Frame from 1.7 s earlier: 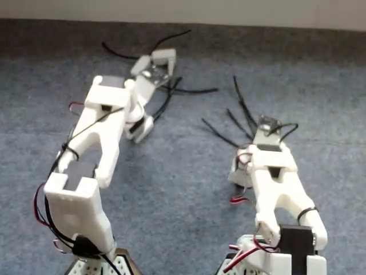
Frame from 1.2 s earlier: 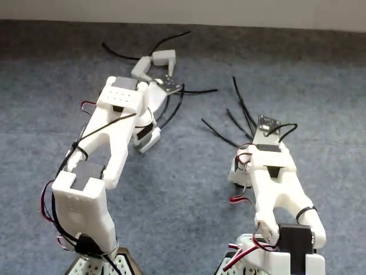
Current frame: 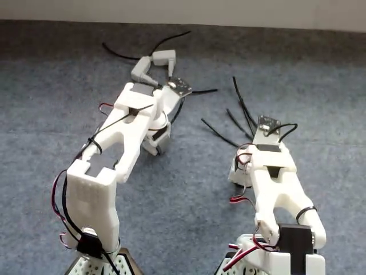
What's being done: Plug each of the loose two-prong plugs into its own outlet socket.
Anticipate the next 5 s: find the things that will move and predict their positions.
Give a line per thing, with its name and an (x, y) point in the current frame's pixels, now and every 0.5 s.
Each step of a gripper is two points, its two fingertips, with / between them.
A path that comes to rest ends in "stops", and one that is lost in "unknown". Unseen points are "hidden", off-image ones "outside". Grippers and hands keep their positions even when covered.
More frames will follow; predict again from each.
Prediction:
left gripper: (146, 128)/(155, 135) (147, 99)/(157, 103) (147, 77)/(157, 79) (144, 84)/(153, 82) (141, 92)/(150, 85) (140, 92)/(150, 86) (140, 93)/(151, 87) (138, 92)/(149, 86) (129, 91)/(142, 84) (121, 89)/(135, 81) (114, 88)/(129, 79)
right gripper: (252, 175)/(265, 175) (252, 175)/(265, 175) (252, 171)/(266, 171) (256, 150)/(273, 150) (260, 129)/(280, 129) (268, 139)/(289, 140) (269, 136)/(287, 131) (259, 129)/(278, 126) (221, 133)/(239, 129) (183, 136)/(201, 131) (151, 132)/(170, 127)

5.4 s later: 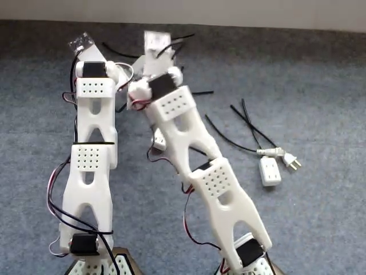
right gripper: (145, 102)/(169, 100) (222, 93)/(245, 91) (240, 119)/(257, 113) (258, 145)/(268, 135) (258, 159)/(266, 148) (237, 160)/(246, 149) (218, 161)/(230, 151) (209, 169)/(225, 159) (215, 182)/(228, 171) (223, 177)/(236, 169) (226, 177)/(238, 169)

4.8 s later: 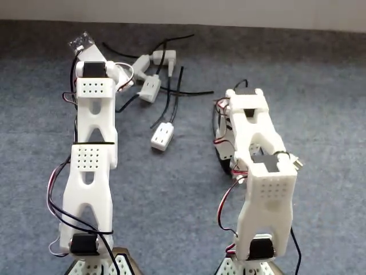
white two-prong plug with black cord: hidden hidden hidden hidden hidden hidden (199, 43) (222, 29) (229, 22) (217, 24) (181, 38)
left gripper: (114, 88)/(129, 79) (114, 88)/(129, 79) (114, 88)/(129, 79) (114, 88)/(129, 79) (116, 87)/(130, 79) (118, 85)/(134, 77) (124, 57)/(149, 52) (128, 25)/(162, 21) (135, 27)/(176, 36) (152, 71)/(189, 83) (162, 89)/(194, 102)
right gripper: (228, 175)/(240, 168) (224, 179)/(236, 170) (230, 157)/(242, 150) (235, 136)/(248, 130) (230, 106)/(243, 101) (209, 62)/(220, 59) (201, 48)/(212, 43) (221, 36)/(233, 31) (226, 30)/(238, 25) (215, 32)/(226, 27) (180, 47)/(190, 41)

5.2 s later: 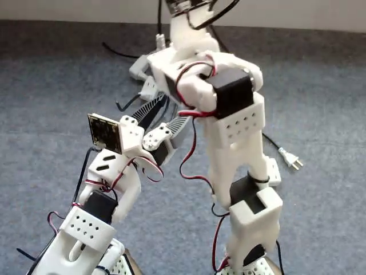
white two-prong plug with black cord: (162, 47) (166, 50) (167, 50) (168, 55) (182, 73) (192, 91) (188, 85) (185, 79) (181, 73) (180, 72) (178, 49)
left gripper: (166, 95)/(197, 109) (156, 82)/(184, 99) (157, 68)/(186, 82) (157, 67)/(187, 81) (174, 73)/(201, 89) (153, 59)/(186, 64) (159, 61)/(189, 70) (164, 62)/(193, 76) (170, 64)/(196, 82) (168, 62)/(194, 80) (154, 67)/(181, 78)
right gripper: (161, 57)/(172, 50) (165, 60)/(176, 53) (165, 59)/(176, 53) (166, 64)/(177, 57) (179, 82)/(189, 75) (185, 99)/(196, 88) (182, 94)/(193, 84) (179, 89)/(190, 79) (177, 84)/(188, 75) (176, 82)/(187, 73) (174, 61)/(185, 53)

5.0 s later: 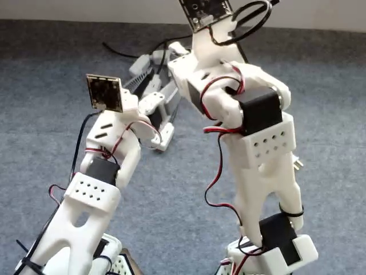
white outlet socket with black cord: (150, 88) (150, 89) (148, 92) (146, 94) (143, 97) stops
white two-prong plug with black cord: hidden (141, 95) (140, 97) (137, 102) (135, 107) stops
left gripper: (154, 67)/(181, 78) (105, 86)/(133, 84) (81, 99)/(109, 90) (75, 107)/(101, 96) (69, 115)/(93, 103) stops
right gripper: (174, 61)/(185, 53) (185, 79)/(196, 72) (183, 95)/(193, 88) (172, 109)/(181, 102) (160, 124)/(168, 116) (158, 128)/(165, 120) (157, 132)/(165, 124) (160, 139)/(168, 131) (161, 137)/(170, 129) (167, 126)/(176, 119) (168, 125)/(176, 117)

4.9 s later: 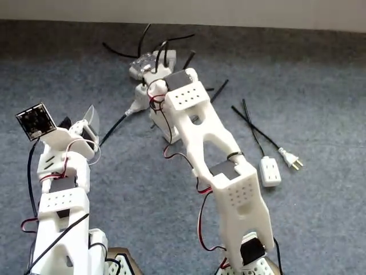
white two-prong plug with black cord: hidden hidden hidden hidden hidden (224, 42) (220, 46) (216, 50) stops
left gripper: (68, 116)/(92, 105) (69, 118)/(93, 106) (70, 119)/(94, 108) (71, 120)/(95, 108) (71, 118)/(95, 106) (70, 118)/(95, 107) (71, 118)/(95, 107) (71, 118)/(95, 107) (74, 119)/(99, 108) (77, 120)/(102, 110) (77, 120)/(102, 110)
right gripper: (168, 124)/(176, 117) (168, 126)/(175, 117) (168, 127)/(174, 117) (184, 116)/(188, 105) (217, 86)/(220, 75) (229, 64)/(235, 55) (259, 65)/(272, 60) (290, 66)/(308, 65) (290, 105)/(310, 106) (273, 162)/(293, 162) (266, 175)/(284, 176)

